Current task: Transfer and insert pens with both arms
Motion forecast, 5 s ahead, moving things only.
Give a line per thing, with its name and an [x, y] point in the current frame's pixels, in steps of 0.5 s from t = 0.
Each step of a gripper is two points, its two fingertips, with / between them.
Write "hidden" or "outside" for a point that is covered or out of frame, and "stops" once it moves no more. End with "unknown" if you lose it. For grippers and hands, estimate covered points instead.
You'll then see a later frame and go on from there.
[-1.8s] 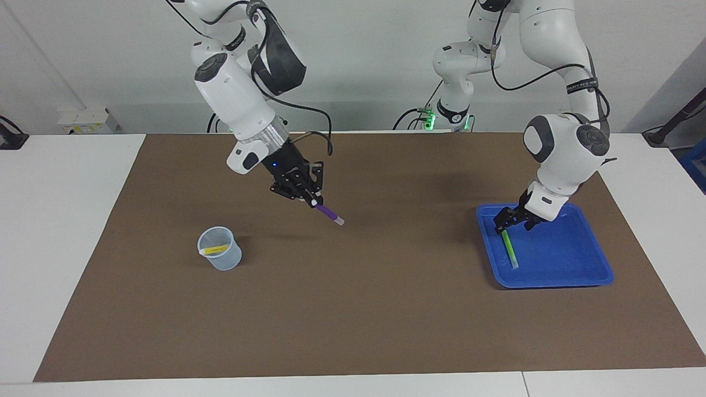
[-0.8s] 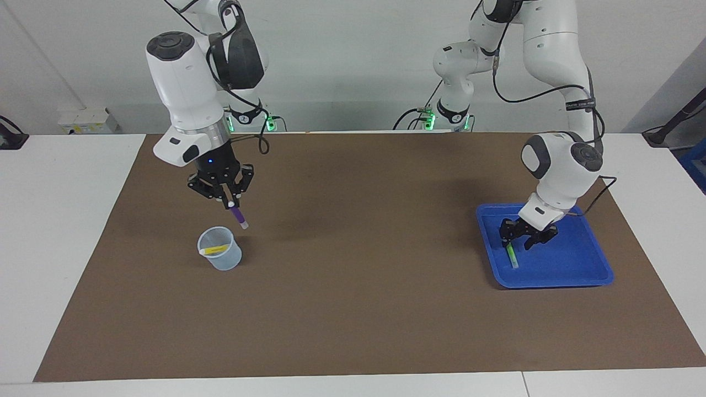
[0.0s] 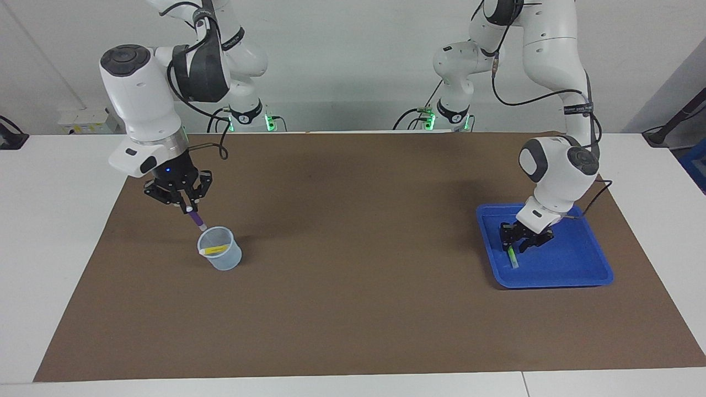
purple pen: [196, 218] [197, 221] [198, 226] [203, 231] [208, 233] [215, 247] stops
green pen: [510, 248] [512, 248] [511, 238] [505, 223] [491, 211] [470, 206] [450, 203] [422, 199] [404, 197] [386, 197] [379, 197]
robot's left gripper: [505, 250]/[521, 252] [509, 251]/[514, 252] [509, 243]/[514, 242] [503, 225]/[506, 224] [492, 216]/[493, 213] [472, 214]/[472, 210] [451, 211]/[451, 206] [424, 205]/[424, 200] [403, 204]/[402, 199] [386, 204]/[385, 199] [380, 205]/[379, 199]
robot's right gripper: [187, 211]/[195, 210] [188, 213]/[196, 212] [189, 220]/[197, 218] [194, 224]/[201, 223] [199, 225]/[207, 223] [185, 225]/[218, 219] [198, 223]/[234, 216] [242, 218]/[276, 215] [282, 211]/[308, 213] [319, 203]/[340, 207] [337, 199]/[358, 202]

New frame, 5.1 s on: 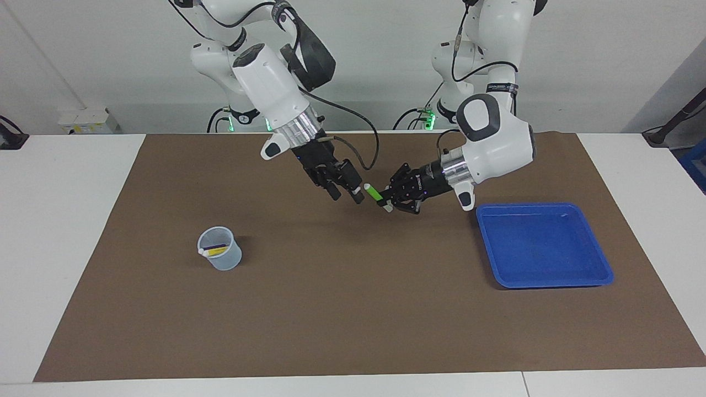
green pen: [378, 197] [375, 197] [374, 197] [372, 198] [371, 199] [371, 201] [370, 203] [365, 205] [330, 207] [273, 213] [235, 216]
robot's left gripper: [379, 205]/[379, 199] [375, 205]/[375, 200] [375, 205]/[375, 200] [374, 206]/[373, 200] [372, 207]/[372, 201] [373, 208]/[372, 202] [374, 213]/[371, 195] [397, 219]/[394, 191] [450, 218]/[459, 198] [480, 214]/[506, 207] [500, 186]/[537, 189]
robot's right gripper: [339, 199]/[360, 201] [351, 196]/[373, 196] [355, 199]/[371, 199] [361, 197]/[376, 196] [363, 198]/[374, 198] [364, 200]/[370, 199] [361, 201]/[367, 201] [356, 203]/[362, 202] [325, 206]/[331, 206] [268, 212]/[276, 210] [231, 216]/[239, 214]

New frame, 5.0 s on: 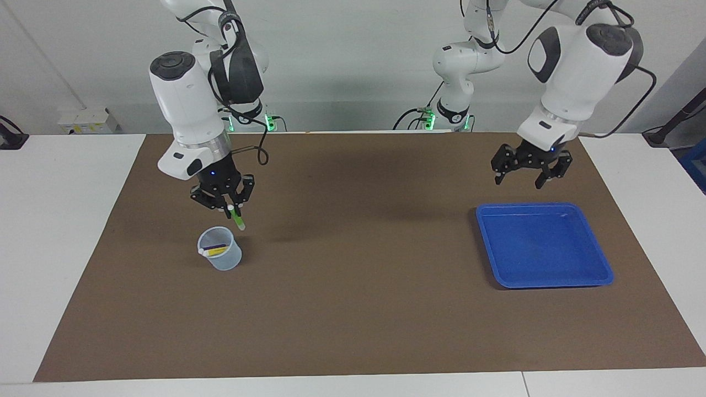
green pen: [236, 216] [203, 223] [203, 223] [204, 230] [208, 235] [219, 248] stops
robot's left gripper: [500, 188]/[537, 191] [513, 145]/[551, 147] [515, 147]/[553, 148] [517, 142]/[557, 143] stops
robot's right gripper: [232, 216]/[240, 214] [196, 220]/[204, 219] [196, 221]/[204, 219] [197, 227]/[204, 225] [201, 232]/[209, 231] [189, 236]/[220, 231] [183, 236]/[222, 229] [179, 221]/[218, 215] [175, 191]/[215, 185] [170, 167]/[212, 162] [174, 159]/[214, 154]

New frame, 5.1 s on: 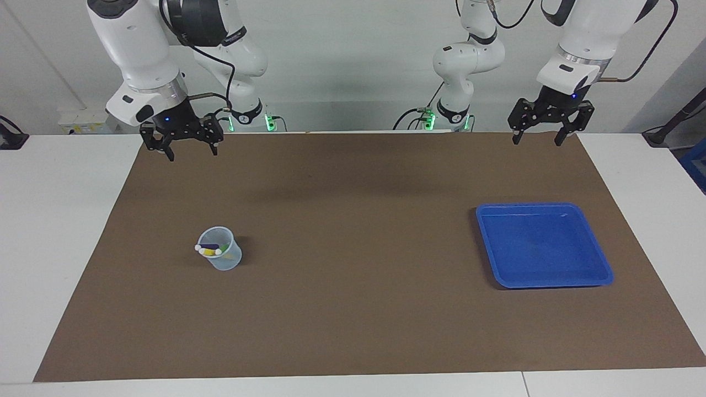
robot's right gripper: [174, 158]/[214, 153] [173, 155]/[214, 150] [165, 132]/[208, 128] [164, 135]/[207, 131] [164, 140]/[206, 136] [168, 153]/[210, 148] [162, 153]/[203, 147] [166, 154]/[206, 148] [162, 152]/[202, 147] [158, 145]/[199, 139] [155, 138]/[197, 132]

